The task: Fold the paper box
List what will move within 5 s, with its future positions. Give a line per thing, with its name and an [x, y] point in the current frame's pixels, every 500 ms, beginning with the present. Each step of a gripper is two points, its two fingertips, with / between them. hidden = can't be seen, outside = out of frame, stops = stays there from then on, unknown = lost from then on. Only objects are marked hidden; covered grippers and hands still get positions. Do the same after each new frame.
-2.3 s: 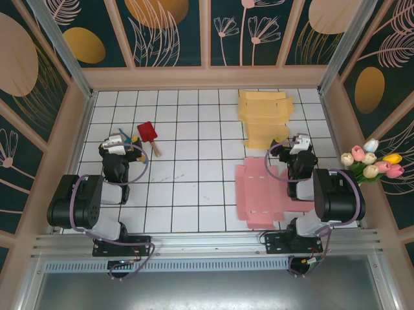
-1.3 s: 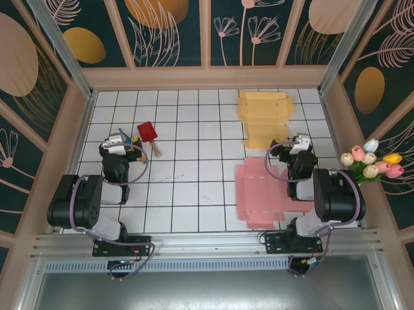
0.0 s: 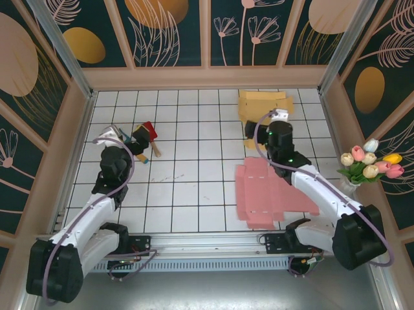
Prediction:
pink paper box: [272, 192] [272, 192] [265, 189] [254, 184] [249, 181] [243, 178] [225, 170] [209, 164] [209, 164] [206, 165] [202, 165]
robot's left gripper: [121, 135]/[140, 126] [150, 149]/[170, 144] [147, 152]/[168, 146] [144, 156]/[163, 150] [143, 164]/[163, 156] [146, 163]/[164, 156] [151, 160]/[169, 153] [148, 161]/[167, 153] [150, 161]/[168, 154] [170, 175]/[189, 170] [152, 181]/[170, 171]
robot's right gripper: [252, 122]/[276, 125] [236, 164]/[259, 165] [236, 191]/[258, 191] [215, 181]/[236, 182] [200, 150]/[220, 153] [215, 173]/[236, 172] [204, 181]/[223, 180] [183, 161]/[203, 161] [212, 159]/[234, 160] [216, 181]/[236, 181] [211, 188]/[232, 186]

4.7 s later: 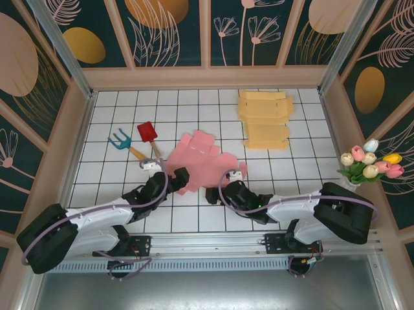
pink paper box: [203, 165] [202, 165] [202, 165] [202, 165] [201, 158] [203, 146] [209, 150] [213, 158] [213, 159] stops
robot's left gripper: [166, 176]/[184, 170] [151, 189]/[168, 175] [163, 193]/[173, 179] [167, 190]/[175, 180] [170, 170]/[171, 169] [172, 152]/[173, 152] [174, 152]/[175, 152] [173, 152]/[173, 152] [174, 152]/[174, 152] stops
robot's right gripper: [210, 189]/[229, 187] [212, 186]/[232, 185] [214, 181]/[235, 179] [216, 181]/[237, 178] [216, 180]/[238, 175] [212, 147]/[230, 137] [212, 141]/[217, 123] [215, 145]/[215, 128] [220, 150]/[219, 138] [225, 152]/[224, 145] [227, 150]/[227, 144]

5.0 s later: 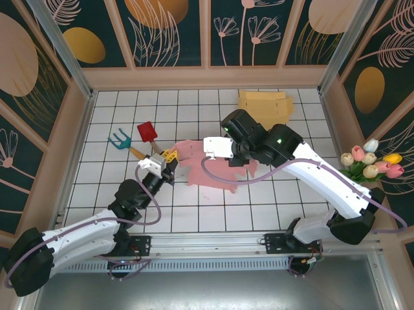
pink paper box: [215, 161] [219, 163] [222, 164] [227, 171] [229, 174] [230, 176] [232, 178] [232, 179] [231, 175] [229, 172] [230, 171]
robot's left gripper: [176, 150]/[176, 151] [176, 150]/[177, 150] [171, 146]/[178, 150] [189, 147]/[191, 148] [200, 151]/[201, 152] [194, 145]/[195, 145] [210, 144]/[211, 144] [211, 147]/[212, 147] [202, 158]/[202, 158] [194, 165]/[195, 165] [206, 166]/[206, 166]
robot's right gripper: [227, 151]/[227, 144] [228, 147]/[228, 145] [237, 145]/[237, 144] [239, 145]/[239, 144] [241, 150]/[241, 149] [240, 152]/[240, 151] [240, 150]/[240, 149] [242, 151]/[242, 150] [243, 150]/[243, 149] [243, 147]/[244, 146] [243, 146]/[243, 145]

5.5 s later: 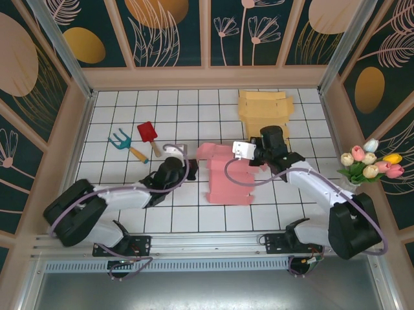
robot's left gripper: [196, 160]/[196, 160] [169, 160]/[172, 160] [166, 163]/[169, 163] [175, 159]/[178, 159] [186, 158]/[191, 159] [191, 162]/[195, 164] [195, 164]/[199, 166] [200, 165]/[203, 166] [203, 164]/[205, 166] [214, 165]/[216, 166] [200, 164]/[202, 166]
robot's right gripper: [245, 147]/[245, 146] [234, 145]/[234, 144] stops

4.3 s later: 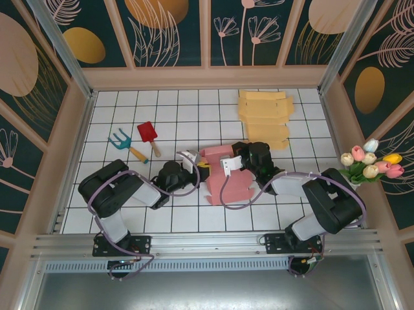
robot's left gripper: [209, 165]/[211, 167] [211, 165]/[213, 166] [192, 164]/[195, 165] [192, 165]/[195, 166] [196, 161]/[199, 163] [206, 163]/[208, 165] [207, 159]/[212, 162] [206, 156]/[212, 159] [203, 152]/[212, 156] [195, 152]/[206, 159] [188, 153]/[199, 159]

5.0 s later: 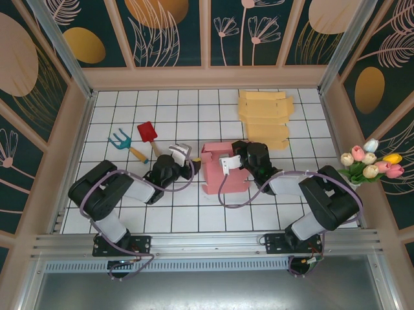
robot's left gripper: [188, 153]/[199, 159] [197, 153]/[205, 158] [204, 150]/[210, 152] [204, 146]/[204, 146] [199, 146]/[203, 147] [189, 154]/[197, 156] [197, 145]/[205, 148] [201, 143]/[202, 143] [194, 144]/[201, 145] stops

